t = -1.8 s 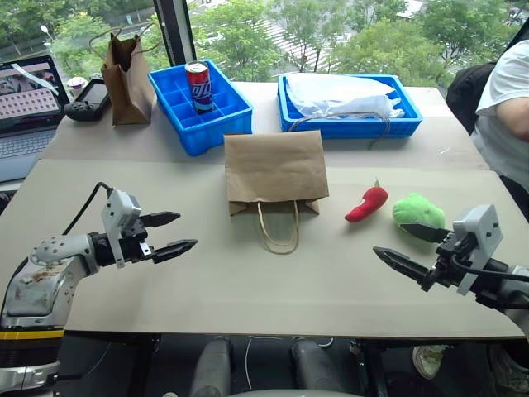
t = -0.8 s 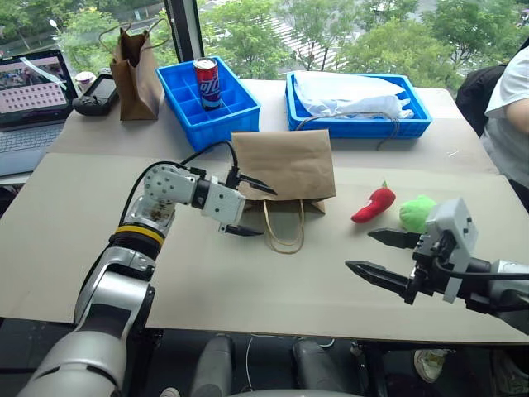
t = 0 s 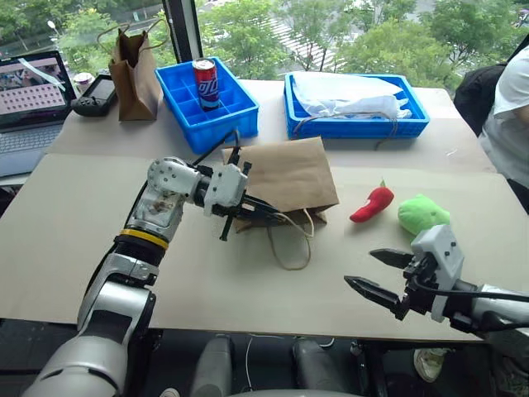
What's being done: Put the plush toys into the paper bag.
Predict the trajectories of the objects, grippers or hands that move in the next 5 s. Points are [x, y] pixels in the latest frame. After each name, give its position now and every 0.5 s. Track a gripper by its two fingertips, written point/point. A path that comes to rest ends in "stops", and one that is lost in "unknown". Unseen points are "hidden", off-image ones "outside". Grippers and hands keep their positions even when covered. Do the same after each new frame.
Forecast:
brown paper bag: [280, 183] [284, 188] [287, 194] [285, 185] [284, 179] [286, 187] [287, 190] [284, 187] [277, 182] [282, 179] [283, 176]
left gripper: [281, 213]/[280, 219] [289, 204]/[288, 208] [298, 194]/[297, 198] [287, 144]/[287, 147] [281, 112]/[281, 115] [289, 143]/[289, 146] [290, 156]/[290, 159] [281, 135]/[281, 137] [259, 94]/[260, 97] [275, 110]/[276, 113] [281, 115]/[281, 117]
right gripper: [369, 252]/[344, 277] [336, 242]/[320, 257] [303, 232]/[297, 238] [288, 229]/[286, 231] [290, 232]/[287, 234] [303, 230]/[300, 231] [301, 221]/[298, 223] [288, 213]/[286, 215] [289, 215]/[287, 217] [307, 212]/[305, 214] [395, 186]/[366, 189]

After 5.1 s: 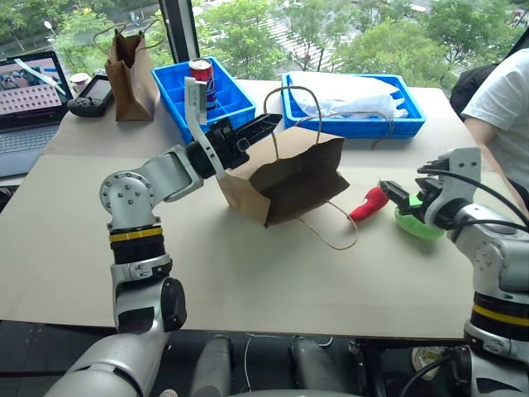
red chili pepper plush: [369, 203] [371, 203] [337, 197] [304, 190] [281, 188] [266, 193] [265, 192] [265, 192] hidden hidden hidden
green vegetable plush: [419, 216] [419, 216] [419, 216] [419, 216] [419, 216] [419, 216] [427, 217] [383, 165] [313, 184] [303, 190] [293, 196]
left gripper: [281, 115]/[282, 117] [279, 113]/[279, 116] [281, 113]/[282, 116] [284, 113]/[285, 116] [287, 114]/[288, 116] [292, 115]/[293, 117] [291, 114]/[292, 117] [295, 117]/[295, 119] stops
right gripper: [416, 179]/[381, 183] [379, 187]/[361, 201] [342, 183]/[326, 194] [306, 179]/[290, 187] [323, 177]/[303, 184] [413, 180]/[381, 197] [424, 198]/[409, 213] [381, 162]/[375, 166] [312, 179]/[305, 184] [337, 177]/[319, 186] [362, 175]/[332, 189]

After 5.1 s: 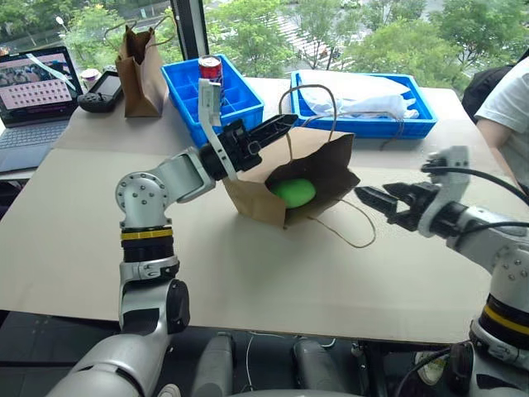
brown paper bag: [290, 177] [290, 181] [290, 185] [290, 190] [285, 190] [280, 189] [283, 189] [262, 186] [252, 185] [257, 178] [252, 177]
green vegetable plush: [292, 194] [289, 192] [286, 191] [283, 193] [278, 193] [274, 194] [278, 194] [259, 196] hidden hidden hidden
left gripper: [298, 115]/[298, 117] [292, 113]/[293, 116] [286, 111]/[287, 114] [280, 116]/[281, 118] [230, 117]/[233, 121] [192, 146]/[201, 161] [218, 170]/[227, 194] [236, 181]/[241, 208] [249, 186]/[255, 213] [261, 185]/[266, 213] [245, 188]/[253, 217]
right gripper: [383, 186]/[355, 189] [368, 165]/[348, 168] [353, 144]/[342, 147] [342, 137]/[337, 141] [367, 158]/[360, 161] [370, 194]/[355, 204] [290, 212]/[287, 214] [272, 194]/[269, 196] [259, 190]/[256, 192] [252, 198]/[250, 199] [247, 193]/[244, 194]

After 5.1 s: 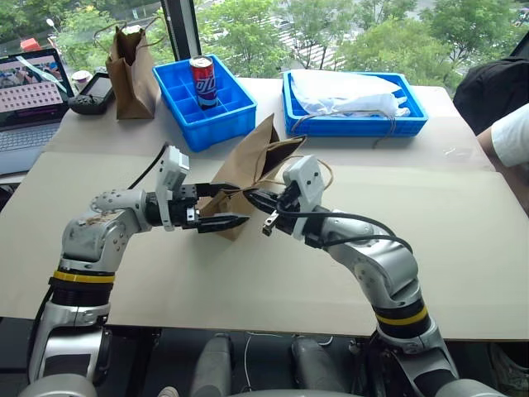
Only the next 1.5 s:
brown paper bag: [250, 177] [271, 190] [297, 206] [317, 227]
left gripper: [241, 189]/[250, 218] [249, 190]/[256, 212] [264, 192]/[267, 204] [276, 203]/[276, 206]
right gripper: [246, 191]/[243, 193] [280, 217]/[278, 219] [327, 251]/[324, 253] [365, 279]/[362, 281]

